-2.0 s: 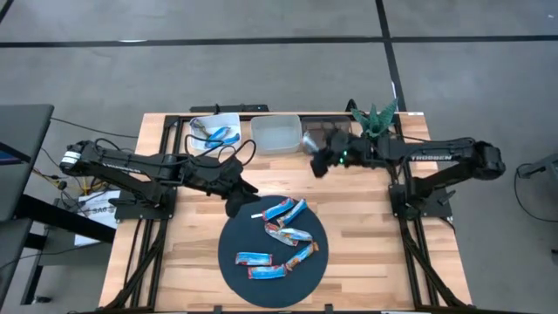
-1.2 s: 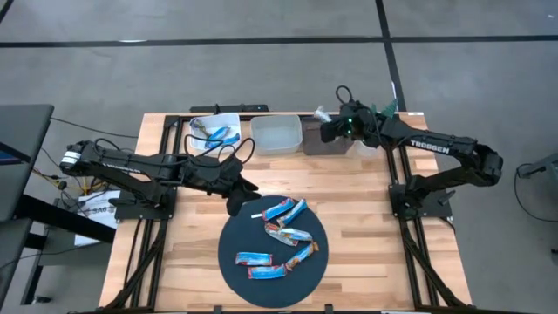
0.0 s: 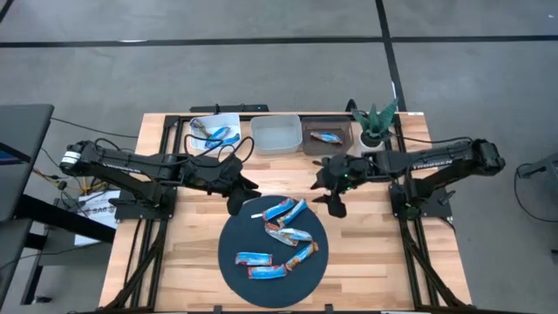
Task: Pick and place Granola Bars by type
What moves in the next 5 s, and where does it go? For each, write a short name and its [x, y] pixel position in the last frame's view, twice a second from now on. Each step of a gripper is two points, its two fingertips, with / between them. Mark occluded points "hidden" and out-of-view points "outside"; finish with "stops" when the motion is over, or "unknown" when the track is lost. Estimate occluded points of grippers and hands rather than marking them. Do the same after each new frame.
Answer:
blue granola bar: [292, 213] [292, 213] [292, 213] [292, 213] [292, 212] [291, 207] [291, 196] [310, 132] [319, 116] hidden hidden
robot's left gripper: [259, 188]/[261, 195] [259, 188]/[262, 194] [254, 192]/[256, 199] [252, 194]/[254, 202] stops
robot's right gripper: [312, 201]/[311, 189] [310, 204]/[309, 194] [305, 208]/[302, 198] [302, 213]/[298, 204] [301, 211]/[298, 204] [301, 209]/[299, 206] [300, 198]/[300, 198] [312, 134]/[313, 134] [328, 122]/[329, 121] [318, 133]/[325, 128] [311, 201]/[310, 192]

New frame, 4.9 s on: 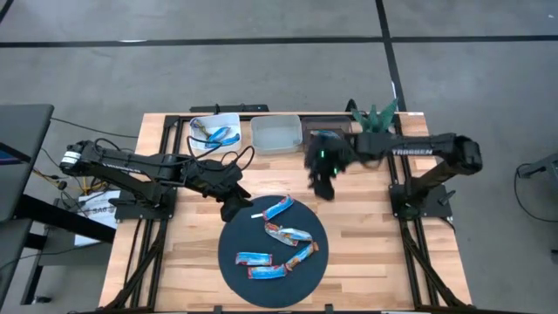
blue and orange granola bar: [302, 256] [302, 256] [302, 256] [302, 256] [302, 256] [301, 255] [297, 251] [282, 239] [293, 170] [312, 123] [323, 132]
robot's right gripper: [308, 187]/[309, 179] [319, 233]/[316, 225] [320, 258]/[316, 251] [307, 261]/[302, 251] [309, 262]/[303, 250] [311, 252]/[307, 242] [308, 247]/[307, 243] [295, 242]/[294, 239] [292, 170]/[293, 168] [326, 129]/[329, 128] [327, 138]/[330, 136]

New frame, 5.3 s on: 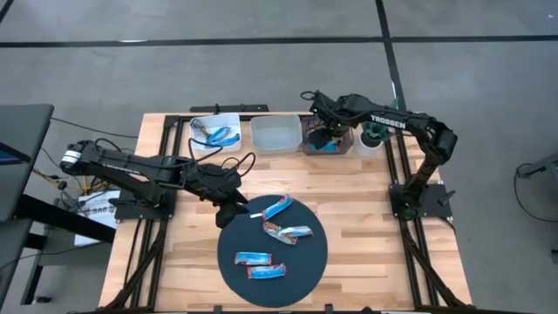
blue and silver granola bar: [296, 232] [296, 232] [296, 232] [296, 232] [296, 232] [301, 229] [302, 219] [304, 173] [321, 135] [327, 130] [323, 133]
robot's right gripper: [325, 139]/[332, 134] [310, 166]/[316, 157] [312, 213]/[311, 201] [302, 233]/[300, 222] [297, 239]/[295, 229] [298, 238]/[297, 230] [298, 226]/[298, 225] [290, 177]/[290, 177] [317, 125]/[318, 125] [321, 129]/[323, 128] [307, 136]/[310, 132]

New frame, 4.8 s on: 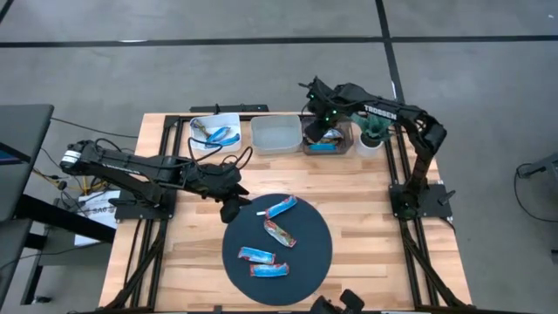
blue granola bar: [256, 256] [256, 256] [256, 256] [256, 256] [256, 256] [262, 246] [267, 236] [273, 226] [271, 165] [263, 132] [270, 122]
robot's left gripper: [249, 194]/[251, 203] [249, 185]/[253, 193] [251, 190]/[253, 198] [258, 218]/[257, 227] [247, 249]/[244, 258] [250, 248]/[247, 257] [250, 250]/[249, 256] [265, 232]/[265, 235] [268, 173]/[270, 175] [261, 139]/[263, 140] [271, 133]/[273, 134]
robot's right gripper: [317, 132]/[321, 129] [304, 161]/[305, 155] [307, 212]/[306, 204] [314, 224]/[314, 216] [317, 225]/[316, 217] [317, 225]/[316, 217] [317, 225]/[316, 217] [317, 224]/[316, 216] [301, 195]/[303, 188] [293, 169]/[297, 162] [292, 159]/[296, 153]

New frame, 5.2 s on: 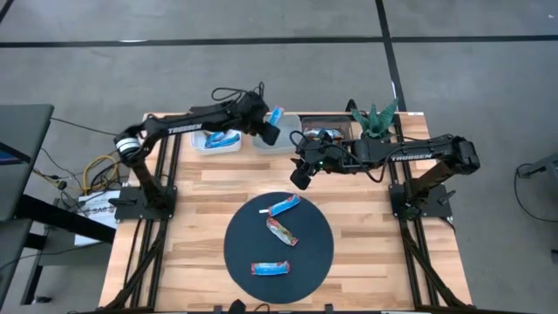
blue granola bar: [274, 120] [269, 137] [269, 137] [269, 137] [269, 137] [269, 137] [269, 137] [269, 137] [269, 137] hidden hidden
red and green granola bar: [282, 231] [282, 231] [282, 231] [282, 231] [282, 231] [282, 232] [282, 234] [282, 235] [281, 236] [279, 207] [278, 171]
robot's left gripper: [270, 130]/[273, 131] [273, 135]/[278, 138] [275, 182]/[275, 187] [272, 224]/[271, 230] [278, 226]/[277, 232] [282, 224]/[282, 232] [282, 218]/[279, 232] [280, 223]/[277, 236] [277, 232]/[277, 235] [282, 220]/[282, 221] [269, 175]/[269, 176]
robot's right gripper: [292, 159]/[296, 153] [292, 163]/[296, 156] [300, 196]/[301, 188] [311, 201]/[311, 194] [314, 204]/[313, 196] [314, 204]/[314, 196] [314, 203]/[313, 196] [314, 203]/[313, 196] [314, 203]/[313, 196] [314, 203]/[313, 196] [319, 189]/[318, 182]

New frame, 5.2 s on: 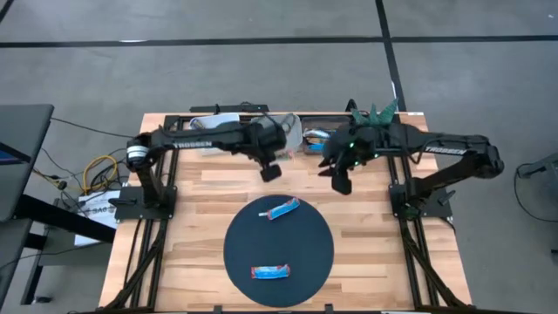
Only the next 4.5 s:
red and green granola bar: [277, 156] [272, 128] [272, 141] [272, 142] [272, 142] [272, 142] [272, 142] hidden hidden hidden
blue granola bar: [283, 208] [283, 208] [283, 208] [283, 208] [283, 208] [283, 208] [283, 208] [284, 184] [285, 159] [286, 140]
robot's left gripper: [272, 158]/[272, 158] [269, 131]/[270, 132] [267, 127]/[271, 132] [280, 164]/[282, 172] [281, 200]/[283, 208] [277, 203]/[281, 214] [276, 207]/[279, 219] [276, 209]/[278, 215] [279, 177]/[280, 180] [277, 137]/[278, 139]
robot's right gripper: [319, 176]/[319, 169] [314, 165]/[316, 159] [312, 163]/[313, 156] [314, 166]/[316, 159] [315, 168]/[316, 161] [315, 168]/[316, 162] [315, 168]/[316, 162] [315, 168]/[316, 162] [318, 170]/[319, 163] [314, 157]/[316, 150]

